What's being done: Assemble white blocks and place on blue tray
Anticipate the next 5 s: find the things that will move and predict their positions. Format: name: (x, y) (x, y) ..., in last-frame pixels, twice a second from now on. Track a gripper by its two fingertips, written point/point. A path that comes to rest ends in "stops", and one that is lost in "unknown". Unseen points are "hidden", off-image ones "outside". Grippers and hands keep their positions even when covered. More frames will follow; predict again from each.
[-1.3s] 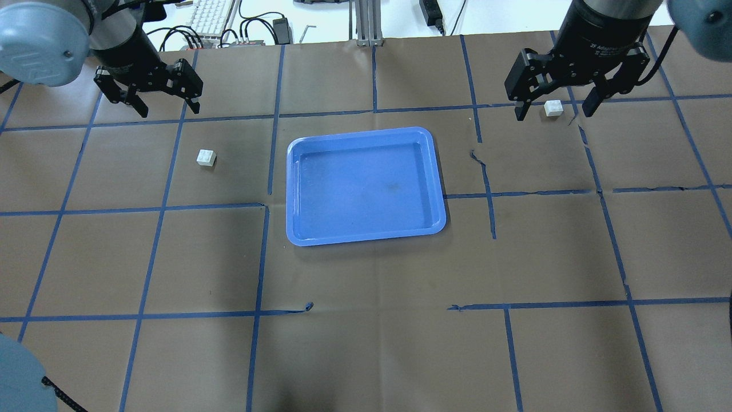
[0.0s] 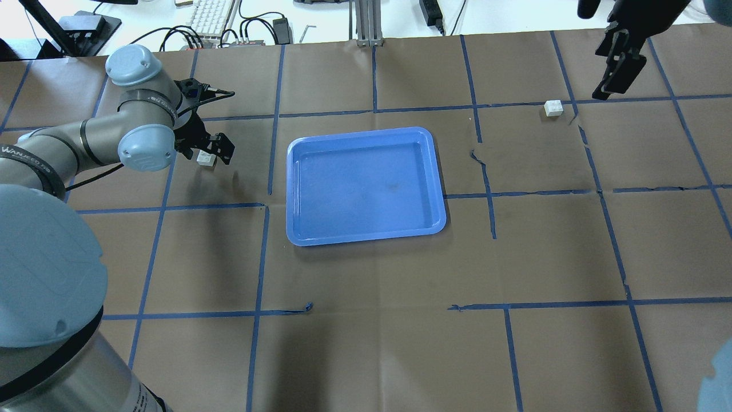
white block: (206, 158) (206, 158) (208, 156) (218, 151) (237, 143) hidden hidden hidden (358, 197) stops
white block: (554, 109) (554, 109) (554, 109) (554, 109) (554, 109) (554, 107) (557, 102) (559, 96) (562, 90) (548, 87) (492, 98)
robot's left gripper: (191, 154)/(225, 159) (195, 158)/(226, 163) (205, 160)/(218, 162) (211, 148)/(225, 151) (283, 144)/(295, 150) (335, 160)/(342, 173) (353, 180)/(354, 194) (353, 191)/(353, 204) (352, 184)/(353, 206) (339, 160)/(340, 191) (307, 141)/(310, 173)
robot's right gripper: (595, 97)/(600, 57) (606, 65)/(598, 27) (587, 90)/(577, 58) (570, 113)/(558, 82) (564, 122)/(553, 92) (562, 122)/(553, 92) (560, 119)/(553, 94) (558, 109)/(555, 97) (567, 94)/(564, 82) (559, 91)/(554, 79) (502, 105)/(498, 93)

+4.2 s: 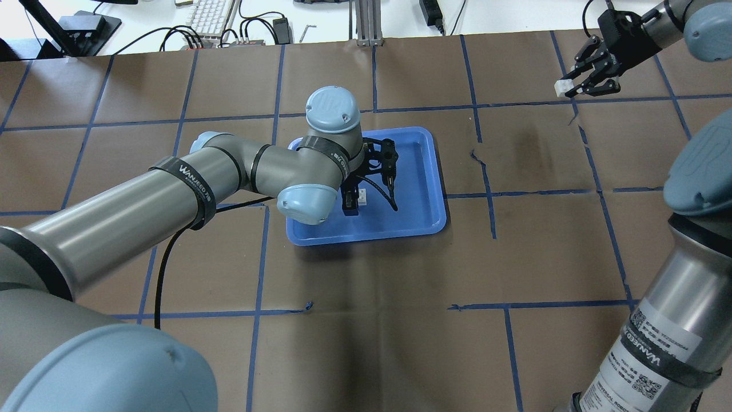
white block: (564, 88) (540, 87) (469, 104) (404, 133) (385, 165) (384, 182) (380, 188) (375, 195) (373, 197) stops
robot's left gripper: (351, 175)/(352, 206) (330, 153)/(332, 183) (295, 137)/(299, 173) (253, 123)/(278, 165) (219, 130)/(273, 145) (213, 125)/(271, 121) (189, 117)/(246, 116) (192, 122)/(248, 119) (192, 127)/(249, 124) (191, 133)/(248, 131) (189, 132)/(246, 130)
robot's right gripper: (569, 92)/(565, 80) (544, 94)/(539, 82) (477, 109)/(474, 97) (409, 138)/(408, 125) (386, 174)/(387, 160) (384, 190)/(386, 176) (376, 198)/(377, 184) (376, 203)/(376, 189) stops

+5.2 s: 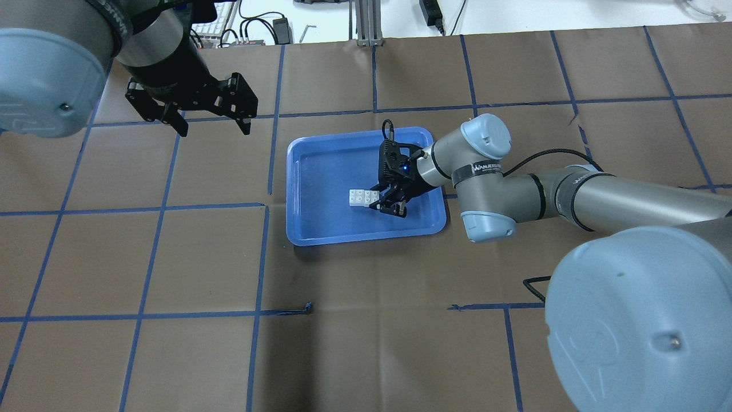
robot's right gripper: (373, 206)/(373, 192) (372, 204)/(373, 190) (373, 205)/(373, 191) (373, 205)/(373, 191) (373, 206)/(374, 190) (373, 207)/(375, 181) (391, 188)/(397, 153) (437, 165)/(451, 132) (482, 131)/(514, 105) (523, 118)/(579, 107) (519, 119)/(582, 119)

